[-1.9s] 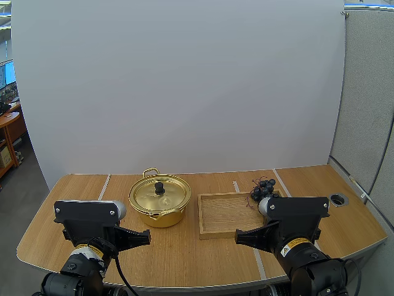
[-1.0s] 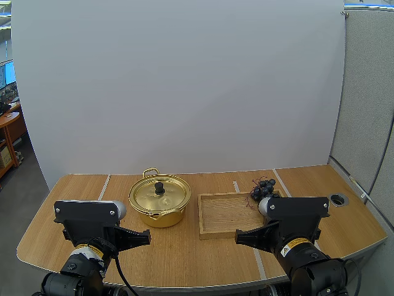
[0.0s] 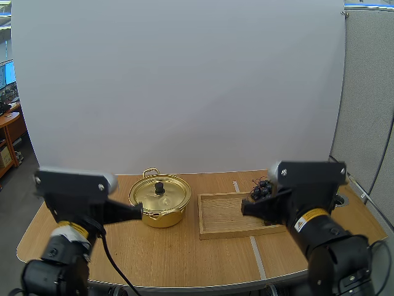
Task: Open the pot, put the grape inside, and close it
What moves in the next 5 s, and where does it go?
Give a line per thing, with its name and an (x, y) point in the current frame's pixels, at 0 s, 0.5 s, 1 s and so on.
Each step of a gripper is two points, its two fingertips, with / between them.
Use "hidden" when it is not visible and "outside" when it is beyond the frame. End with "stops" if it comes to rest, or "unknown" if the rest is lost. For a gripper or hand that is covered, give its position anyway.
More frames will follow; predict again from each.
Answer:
left gripper: (94, 191)/(98, 191) (75, 148)/(79, 148) (65, 118)/(70, 118) (79, 111)/(84, 111) (111, 119)/(115, 120) (135, 154)/(139, 155) (145, 168)/(148, 169) (142, 166)/(153, 171) (143, 167)/(159, 175) (147, 173)/(165, 184) (148, 177)/(166, 189)
right gripper: (281, 193)/(285, 193) (304, 148)/(308, 148) (320, 124)/(325, 124) (315, 136)/(320, 136) (293, 150)/(297, 150) (283, 160)/(286, 160) (281, 160)/(289, 159) (272, 160)/(297, 159) (266, 161)/(301, 158) stops

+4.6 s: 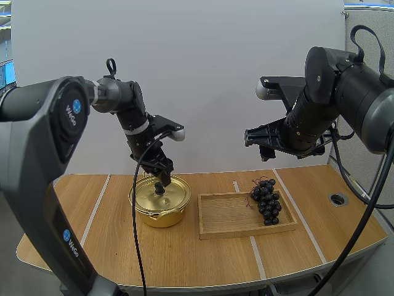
gold pot lid with black knob: (159, 194) (159, 194) (159, 194) (159, 194) (159, 193) (154, 161) (139, 81) (127, 37) (115, 16) (106, 0) (106, 0)
left gripper: (148, 174)/(166, 186) (148, 177)/(166, 190) (149, 181)/(167, 194) (150, 184)/(167, 197) (153, 187)/(165, 196) (150, 157)/(157, 161) (136, 75)/(143, 80) outside outside outside outside
right gripper: (264, 161)/(299, 158) (264, 161)/(299, 158) (264, 161)/(299, 158) (264, 161)/(299, 158) (264, 161)/(299, 158) (263, 161)/(299, 158) (263, 161)/(299, 158) (261, 164)/(295, 162) (256, 170)/(288, 168) (253, 177)/(282, 175) (254, 188)/(280, 185)

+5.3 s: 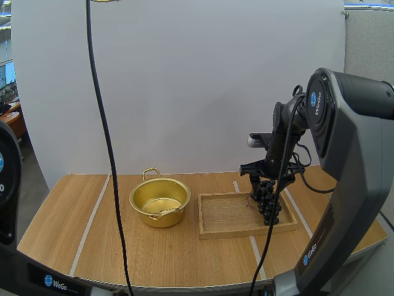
bunch of dark grapes: (266, 200) (266, 200) (266, 200) (266, 200) (266, 200) (267, 185) (268, 160) (259, 136) (211, 120) (184, 142) (162, 165)
right gripper: (255, 194)/(279, 192) (263, 199)/(286, 197) (259, 205)/(281, 205) (257, 210)/(277, 209) (258, 211)/(276, 210) (259, 194)/(277, 193) (259, 165)/(279, 164) (250, 139)/(271, 139) (201, 128)/(222, 128) (176, 152)/(195, 149) (155, 175)/(172, 170)

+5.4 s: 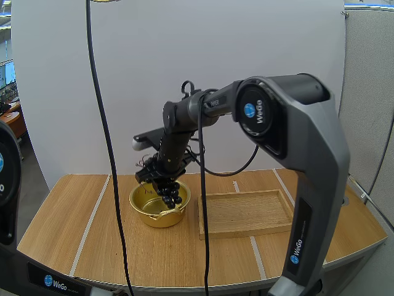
bunch of dark grapes: (162, 183) (162, 191) (161, 198) stops
right gripper: (155, 191)/(172, 185) (155, 200)/(172, 193) (153, 207)/(172, 200) (144, 207)/(169, 197) (138, 198)/(167, 188) (144, 160)/(171, 152) (156, 144)/(177, 138) (170, 132)/(185, 128) (204, 151)/(210, 150) (223, 158)/(227, 157) (237, 161)/(242, 161)

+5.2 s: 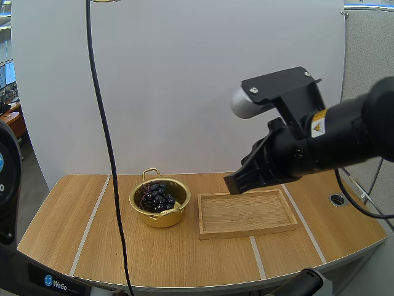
gold pot lid with black knob: (106, 0) (106, 0) (106, 0) (106, 0) (110, 0) (119, 10) (131, 47) (143, 108) (145, 144) (149, 162) (153, 179)
left gripper: outside outside outside outside outside outside (127, 43)/(135, 48) (139, 103)/(147, 108) (141, 140)/(148, 144) (145, 158)/(152, 162) (150, 175)/(156, 179)
right gripper: (243, 163)/(247, 162) (241, 184)/(245, 185) (239, 205)/(242, 207) (238, 218)/(241, 221) (238, 218)/(241, 221) (238, 217)/(241, 221) (238, 214)/(240, 217) (236, 210)/(239, 213) (235, 204)/(238, 207) stops

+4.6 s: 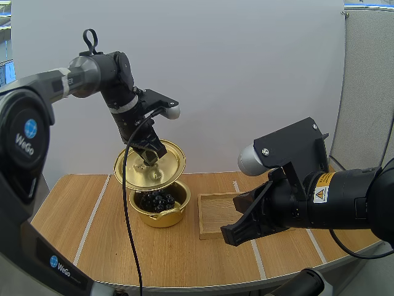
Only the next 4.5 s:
gold pot lid with black knob: (150, 165) (154, 183) (156, 186) (158, 189) stops
left gripper: (146, 161)/(153, 165) (151, 178)/(157, 183) (154, 183)/(160, 187) stops

